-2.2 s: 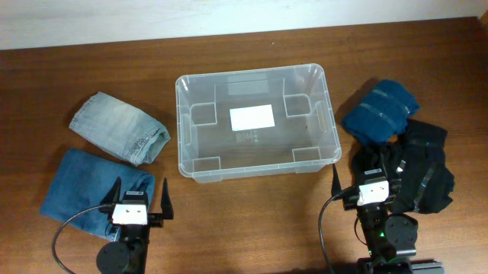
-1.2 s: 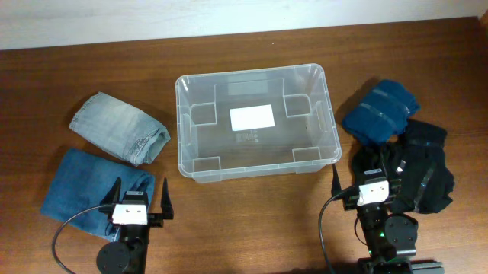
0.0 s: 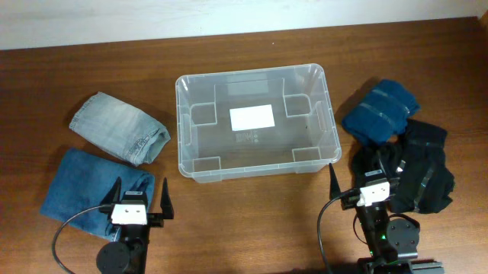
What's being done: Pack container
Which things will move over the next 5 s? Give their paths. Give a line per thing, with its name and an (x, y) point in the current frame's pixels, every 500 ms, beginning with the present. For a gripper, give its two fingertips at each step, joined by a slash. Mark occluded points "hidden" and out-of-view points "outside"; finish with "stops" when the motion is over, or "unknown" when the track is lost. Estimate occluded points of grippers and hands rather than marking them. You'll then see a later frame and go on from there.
large black clothing bundle: (401, 179) (401, 179) (401, 179) (401, 179) (401, 179) (399, 176) (399, 163) (367, 143) (273, 122) (243, 123) (230, 130)
robot's left gripper: (122, 178)/(164, 179) (99, 159)/(147, 157) (105, 138)/(150, 137) (103, 131)/(148, 130) (106, 130)/(150, 128) (106, 128)/(150, 127) (106, 128)/(151, 127) (106, 128)/(151, 127) (107, 130)/(151, 129) stops
robot's right gripper: (334, 167)/(376, 157) (354, 158)/(399, 159) (363, 146)/(406, 155) (435, 177)/(460, 216) (423, 191)/(437, 226) (419, 187)/(428, 206) (410, 189)/(410, 189) (393, 116)/(393, 116) (278, 114)/(279, 114) (241, 128)/(241, 128) (233, 134)/(244, 125)

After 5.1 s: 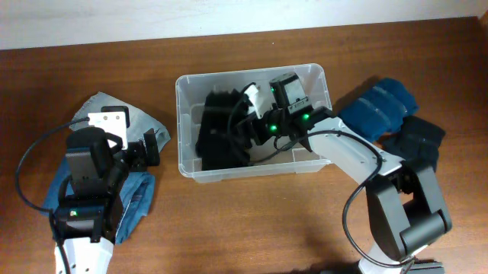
blue taped clothing bundle: (378, 110) (378, 110) (378, 110) (376, 109) (373, 108) (372, 94) (326, 110) (293, 123) (293, 127) stops
robot's right gripper: (234, 134)/(257, 120) (262, 101)/(297, 89) (407, 96)/(441, 117) (381, 117)/(405, 134) (374, 119)/(388, 127) (378, 101)/(381, 102) (308, 102)/(311, 101) (289, 139)/(306, 133) (290, 101)/(314, 89) (295, 144)/(300, 142) (303, 95)/(338, 89)

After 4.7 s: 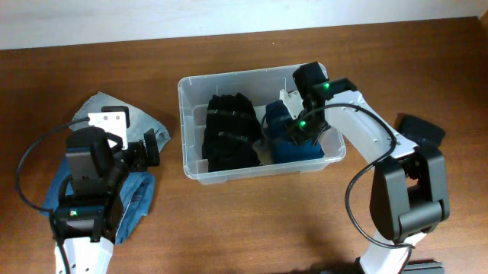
small black clothing bundle: (415, 145) (415, 145) (415, 145) (405, 142) (395, 139) (369, 81) (270, 106) (256, 132) (255, 131) (258, 134) (258, 134)
robot's left gripper: (108, 133)/(152, 132) (108, 133)/(152, 132) (108, 133)/(152, 132) (108, 133)/(152, 132) (108, 133)/(152, 132) (108, 133)/(152, 132) (108, 133)/(152, 132) (108, 133)/(152, 132) (109, 135)/(152, 133) (109, 135)/(152, 134) (61, 211)/(90, 176)
robot's right gripper: (297, 142)/(302, 140) (386, 73)/(428, 84) (458, 138)/(486, 165) (427, 142)/(445, 160) (417, 146)/(417, 146) (377, 73)/(378, 73) (274, 105)/(274, 105) (259, 118)/(287, 110) (256, 114)/(257, 114) (258, 146)/(271, 140) (282, 83)/(319, 67)

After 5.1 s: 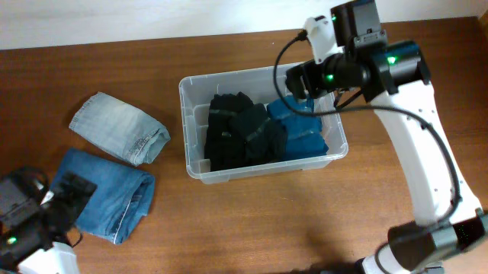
folded dark blue jeans: (99, 194) (99, 194) (105, 191) (115, 187) (91, 157) (178, 90) (277, 90) (295, 98) (299, 112) (296, 122) (288, 123)
robot's left gripper: (60, 220)/(84, 183) (84, 250)/(95, 212) (82, 210)/(96, 185) (99, 193)/(100, 191) (71, 156)/(74, 153) (159, 85)/(164, 85) (271, 83)/(276, 85) (286, 92)/(291, 93) (287, 101)/(292, 100) (270, 115)/(298, 109) (220, 98)/(248, 93)
robot's right gripper: (289, 84)/(326, 70) (294, 89)/(330, 78) (294, 89)/(330, 78) (294, 89)/(330, 78) (308, 83)/(346, 77) (388, 81)/(431, 93) (409, 85)/(451, 102) (409, 85)/(451, 102) (405, 91)/(447, 107) stops

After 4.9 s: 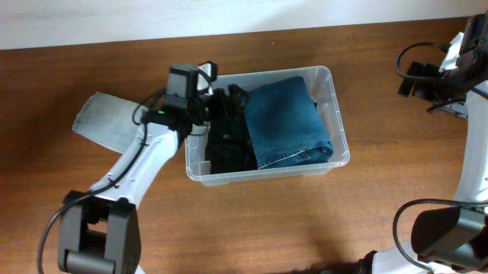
folded light blue jeans: (124, 126) (124, 126) (124, 126) (124, 126) (124, 126) (124, 126) (127, 123) (129, 121) (147, 102) (203, 95) (241, 120)
robot's left gripper: (222, 103)/(250, 96) (275, 104)/(275, 104) (300, 127)/(300, 127) (281, 122)/(300, 133) (94, 114)/(125, 92) (110, 154)/(125, 127) (115, 146)/(126, 125) (123, 136)/(124, 135) (118, 94)/(120, 93) (210, 108)/(212, 108) (226, 126)/(228, 127)

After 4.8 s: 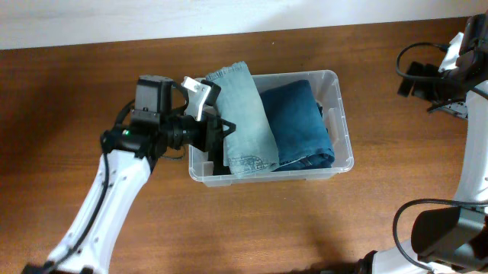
folded light blue jeans: (243, 119) (237, 121) (231, 123) (227, 124) (227, 124) (230, 125) (233, 125) (234, 127) stops
robot's left gripper: (231, 126)/(233, 127) (220, 127)/(222, 128) (208, 126)/(215, 128) (196, 95)/(204, 98) (216, 82)/(216, 82) (227, 101)/(227, 101) (233, 103)/(233, 103) (237, 101)/(237, 101) (231, 112)/(231, 112) (193, 73)/(199, 75) (95, 87)/(139, 78)
robot's right gripper: (404, 90)/(446, 107) (404, 91)/(446, 107) (404, 91)/(446, 107) (404, 91)/(446, 107) (404, 91)/(446, 107) (404, 91)/(446, 108) (404, 91)/(446, 108) (404, 91)/(446, 108) (404, 91)/(445, 108) (391, 87)/(432, 99) (332, 72)/(371, 66)

